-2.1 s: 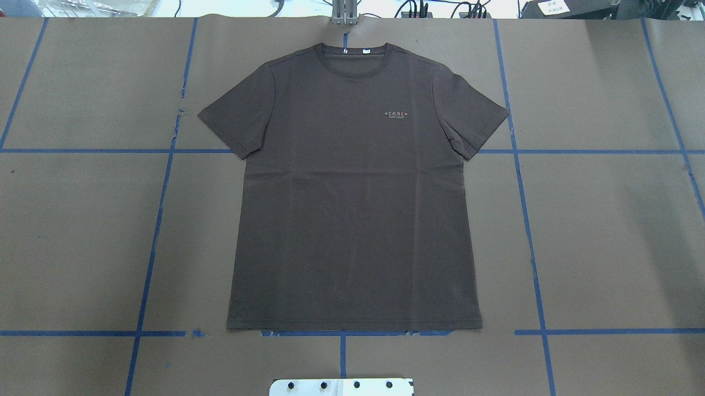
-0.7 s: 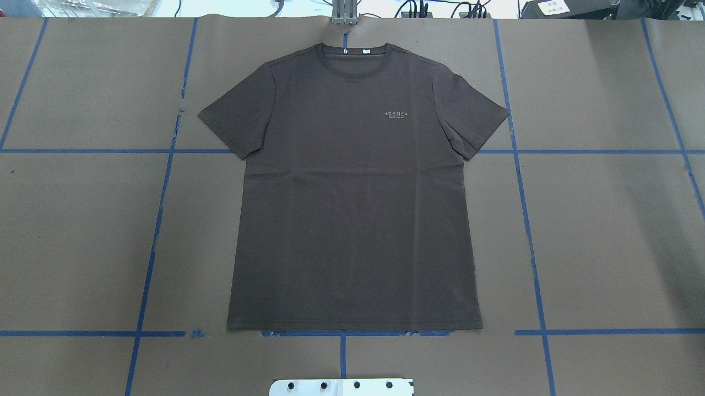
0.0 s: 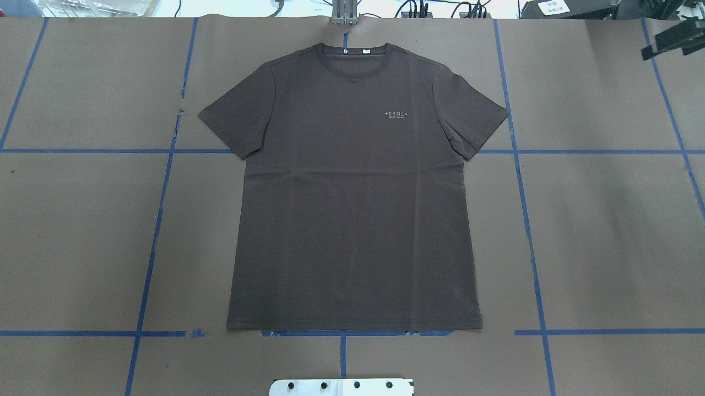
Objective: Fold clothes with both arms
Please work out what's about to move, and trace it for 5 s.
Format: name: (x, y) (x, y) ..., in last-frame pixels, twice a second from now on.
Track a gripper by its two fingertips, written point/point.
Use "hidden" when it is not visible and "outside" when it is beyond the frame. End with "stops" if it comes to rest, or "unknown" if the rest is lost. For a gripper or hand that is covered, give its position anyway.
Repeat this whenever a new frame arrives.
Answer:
robot's right gripper: (640, 55)/(677, 50) (516, 61)/(549, 64) (488, 91)/(512, 94) (489, 102)/(510, 104) (492, 105)/(512, 107) (493, 106)/(510, 108) (501, 107)/(501, 107) (503, 106)/(511, 106) (498, 109)/(515, 110) (498, 110)/(510, 110) (498, 105)/(498, 105)

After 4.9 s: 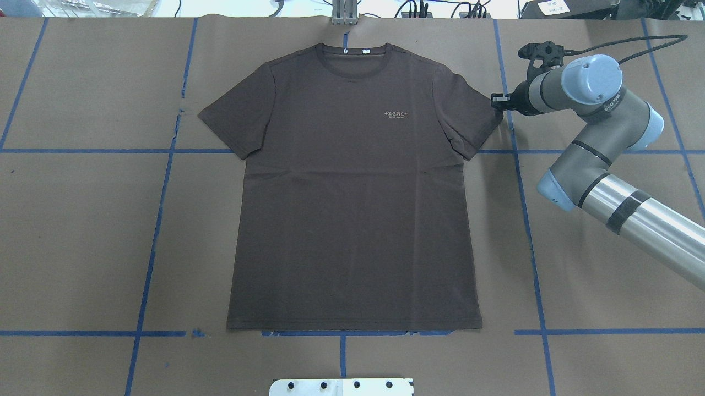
robot's left gripper: outside outside outside outside outside (84, 69)/(119, 77) (176, 88)/(198, 88) (196, 104)/(216, 102) (195, 108)/(211, 106) (195, 112)/(211, 111) (199, 112)/(211, 111)
robot's right gripper: (499, 106)/(500, 106) (469, 88)/(470, 88) (421, 91)/(422, 91) (404, 92)/(421, 95) (446, 56)/(487, 58) (581, 42)/(620, 37) (652, 55)/(689, 49) (662, 64)/(699, 57) (664, 65)/(701, 59) stops

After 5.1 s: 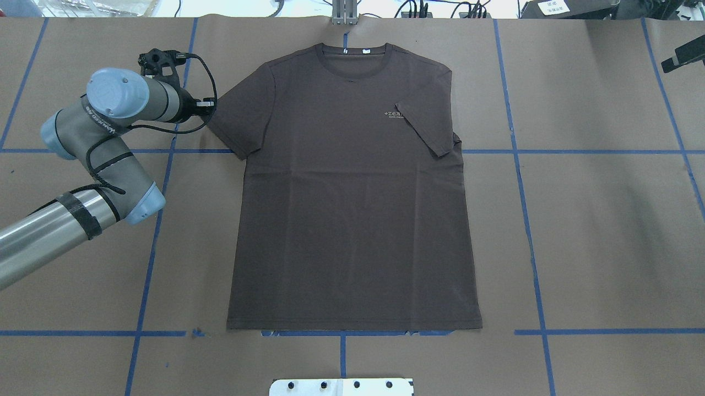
robot's left gripper: (201, 112)/(210, 111) (207, 110)/(209, 110) (200, 111)/(212, 111) (198, 112)/(212, 112) (197, 113)/(211, 113) (199, 114)/(209, 114) (210, 111)/(211, 111) (238, 95)/(239, 94) (277, 99)/(278, 98) (280, 101)/(296, 100) (253, 116)/(294, 119)
robot's right gripper: (666, 68)/(703, 61) (667, 70)/(704, 64) (667, 70)/(704, 64) (668, 71)/outside (668, 71)/(704, 65) (668, 72)/outside (668, 72)/outside (666, 69)/(704, 63) (666, 67)/(703, 61) (659, 63)/(698, 59) (572, 92)/(613, 95)

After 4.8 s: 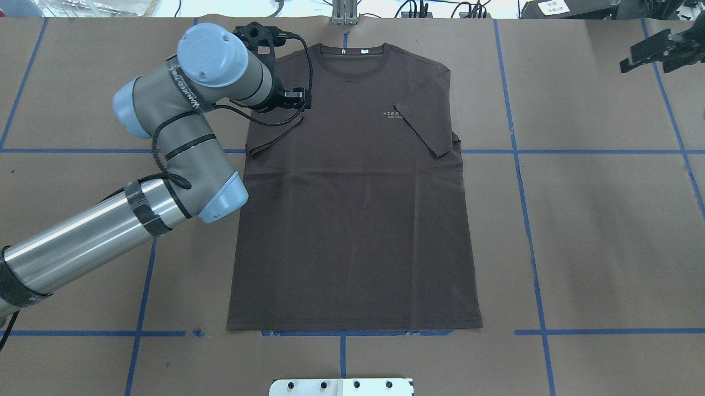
robot's left gripper: (265, 108)/(300, 109) (247, 150)/(287, 155) (234, 240)/(275, 241) (230, 301)/(262, 297) (220, 312)/(247, 309) (221, 320)/(246, 317) (223, 323)/(246, 320) (225, 328)/(247, 325) (235, 328)/(239, 328) (240, 328)/(240, 328) (242, 327)/(243, 327)
robot's right gripper: (613, 72)/(653, 72) (521, 154)/(564, 162) (476, 255)/(517, 268) (480, 283)/(520, 295) (479, 285)/(519, 297) (479, 285)/(519, 297) (479, 286)/(520, 298) (480, 286)/(520, 298) (479, 286)/(520, 298) (479, 287)/(518, 300) (465, 293)/(499, 307)

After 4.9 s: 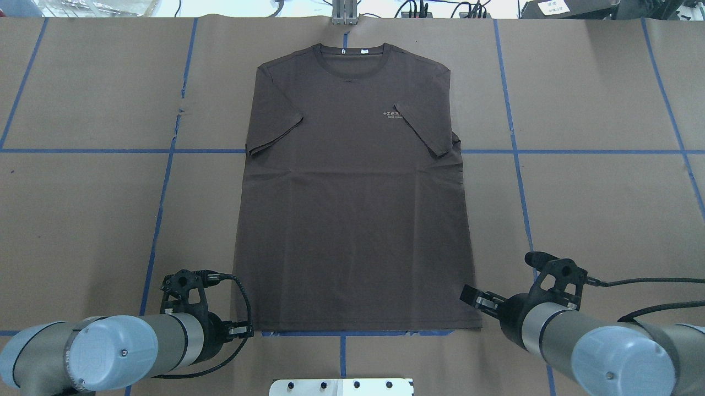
dark brown T-shirt: (354, 195) (354, 195) (354, 195) (354, 195) (354, 195) (355, 198) (355, 237) (359, 254) (357, 219) (354, 198) (352, 192)
robot's left gripper: (242, 327)/(243, 327) (243, 322)/(243, 322) (242, 318)/(243, 318) (242, 318)/(243, 318) (242, 317)/(243, 317) (242, 317)/(242, 317) (206, 347)/(207, 347) (217, 330)/(217, 330) (246, 202)/(247, 203) (247, 143)/(248, 143) (254, 129)/(255, 129)
robot's right gripper: (469, 292)/(503, 306) (453, 301)/(485, 316) (460, 308)/(490, 320) (463, 310)/(489, 321) (471, 314)/(477, 316) (474, 317)/(475, 317) (497, 350)/(499, 351) (520, 333)/(521, 334) (485, 249)/(487, 250) (468, 187)/(470, 187) (453, 153)/(454, 153)

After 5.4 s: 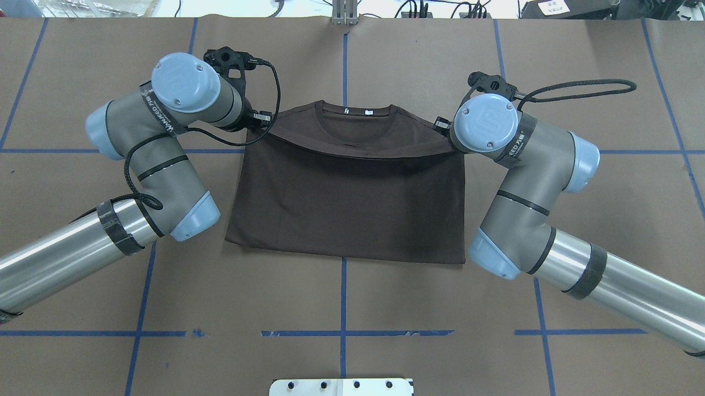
dark brown T-shirt: (349, 186) (350, 184) (351, 183) (351, 183) (351, 183) (351, 183) (351, 183) (351, 183) (318, 175) (294, 158) (282, 143)
robot's left gripper: (253, 125)/(254, 125) (253, 124)/(254, 124) (248, 119)/(260, 122) (214, 131)/(250, 142) (206, 192)/(234, 195) (226, 225)/(242, 225) (230, 230)/(241, 230) (233, 229)/(234, 229) (193, 176)/(193, 176) (184, 98)/(184, 98) (187, 67)/(188, 67)
robot's right gripper: (460, 139)/(461, 140) (465, 138)/(466, 139) (461, 139)/(472, 144) (441, 134)/(478, 145) (440, 133)/(477, 144) (440, 132)/(477, 142) (441, 130)/(478, 140) (442, 129)/(479, 140) (442, 128)/(479, 139) (440, 127)/(477, 138) (431, 128)/(468, 140)

